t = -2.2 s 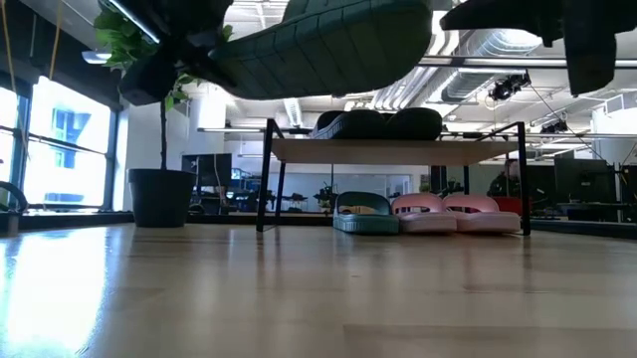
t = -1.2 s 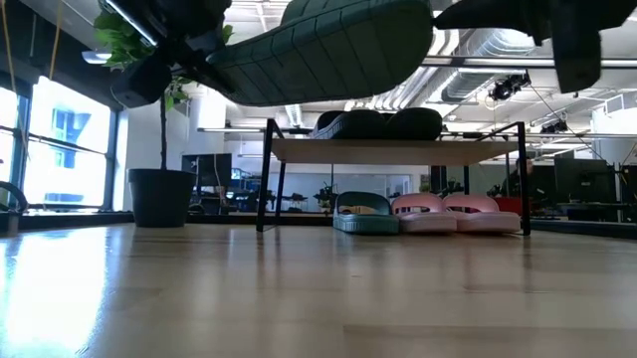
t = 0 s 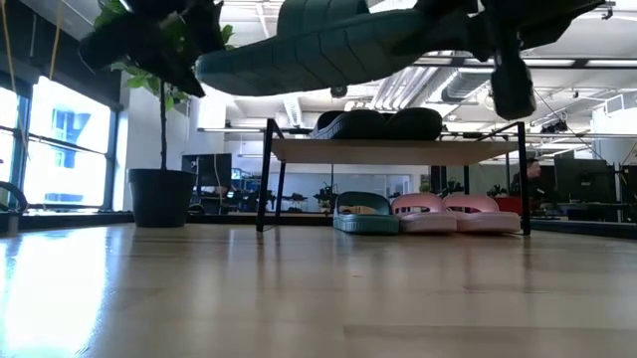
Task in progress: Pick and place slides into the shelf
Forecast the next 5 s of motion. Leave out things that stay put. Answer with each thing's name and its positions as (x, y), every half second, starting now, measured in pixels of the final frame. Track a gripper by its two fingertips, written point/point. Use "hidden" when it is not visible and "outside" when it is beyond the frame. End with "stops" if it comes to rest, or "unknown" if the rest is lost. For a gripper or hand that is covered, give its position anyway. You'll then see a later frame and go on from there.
green slide sandal: (320, 46) (328, 99) hidden hidden (360, 9) (335, 16) (331, 19) (330, 13) (331, 10) (323, 19) (296, 45)
robot's left gripper: (229, 72)/(207, 95) (170, 33)/(118, 16) outside (207, 35)/(166, 17) outside (262, 5)/(240, 49) outside/(234, 21) outside/(244, 26) outside/(268, 13) outside/(273, 0) outside/(246, 5)
robot's right gripper: (394, 40)/(394, 42) (438, 68)/(438, 70) outside outside (449, 3)/(449, 4) (409, 22)/(409, 23) (403, 33)/(403, 34) (398, 19)/(398, 20) (399, 17)/(399, 19) (396, 25)/(397, 33) (431, 20)/(434, 40)

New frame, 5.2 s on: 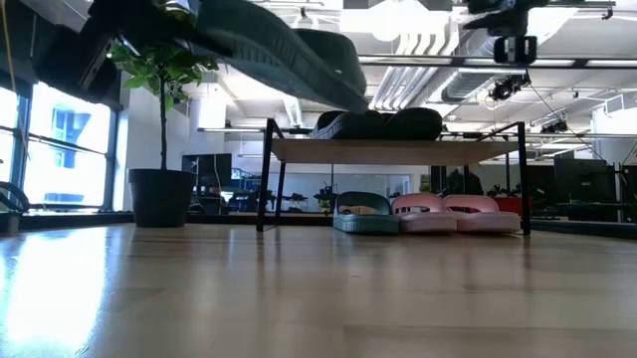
green slide sandal: (285, 56) (297, 129) (304, 168) (307, 190) (309, 202) (309, 204) (303, 210) stops
robot's left gripper: (246, 32)/(240, 43) (283, 116)/(276, 125) (297, 156)/(292, 163) (303, 188)/(297, 193) (296, 204)/(291, 208) (308, 204)/(303, 208) (316, 199)/(296, 219) (326, 183)/(292, 214) (235, 180)/(215, 187) (234, 200)/(233, 201) (271, 221)/(271, 221)
robot's right gripper: (462, 6)/(464, 28) outside/(498, 7) outside/(508, 6) outside/(506, 9) outside/(504, 16) outside/(502, 18) outside/(501, 20) outside/(500, 20) (500, 15)/(499, 37) (474, 94)/(474, 94) (425, 163)/(425, 163)

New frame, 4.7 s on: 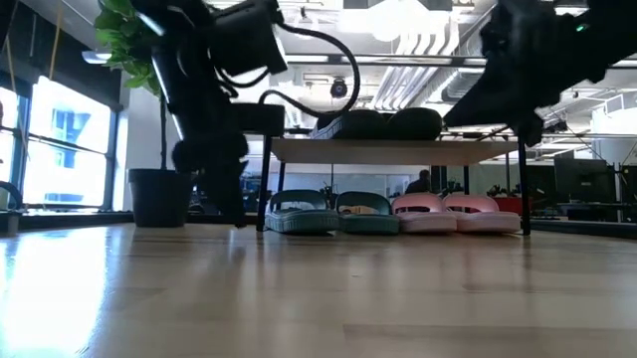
robot's left gripper: (241, 222)/(241, 222) (273, 224)/(273, 224) (284, 234)/(284, 234) (286, 232)/(286, 232) (281, 232)/(281, 232) (276, 223)/(276, 223) (286, 219)/(286, 219) (281, 219)/(281, 219) (284, 214)/(284, 214) (286, 226)/(286, 226) (292, 223)/(292, 223)
robot's right gripper: (446, 120)/(446, 121) (420, 167)/(420, 167) (418, 167)/(418, 167) (410, 166)/(410, 166) (331, 186)/(331, 186) (324, 181)/(324, 181) (326, 213)/(326, 213) (321, 199)/(321, 199) (329, 205)/(329, 205) (321, 211)/(321, 211) (316, 208)/(316, 208)

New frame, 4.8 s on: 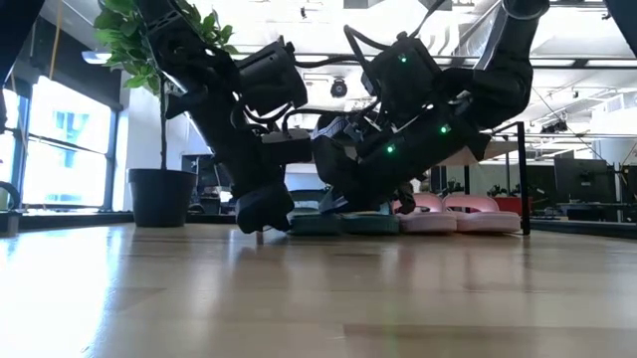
robot's left gripper: (287, 227)/(287, 227) (286, 225)/(286, 225) (281, 228)/(281, 228) (312, 214)/(312, 214) (309, 218)/(309, 218) (333, 137)/(333, 137) outside outside outside outside outside
robot's right gripper: (320, 212)/(320, 212) (316, 207)/(316, 207) (314, 189)/(314, 189) (396, 137)/(396, 137) (426, 130)/(426, 130) (481, 120)/(481, 120) (513, 21)/(513, 21) outside outside outside outside

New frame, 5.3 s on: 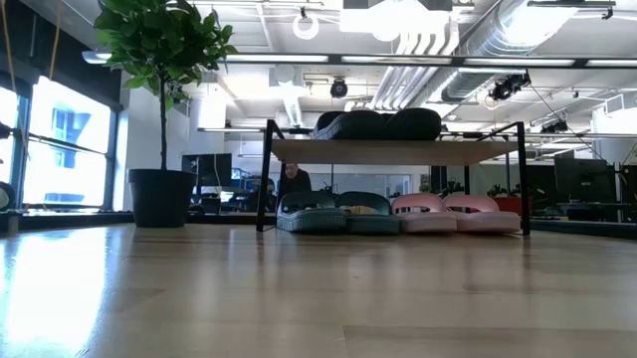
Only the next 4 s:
robot's left gripper: outside outside outside (166, 26)/(166, 26) (170, 84)/(170, 84) (167, 107)/(167, 107) stops
robot's right gripper: outside outside (508, 0)/(508, 0) (496, 36)/(496, 36) (492, 67)/(492, 67) (489, 94)/(489, 94) stops

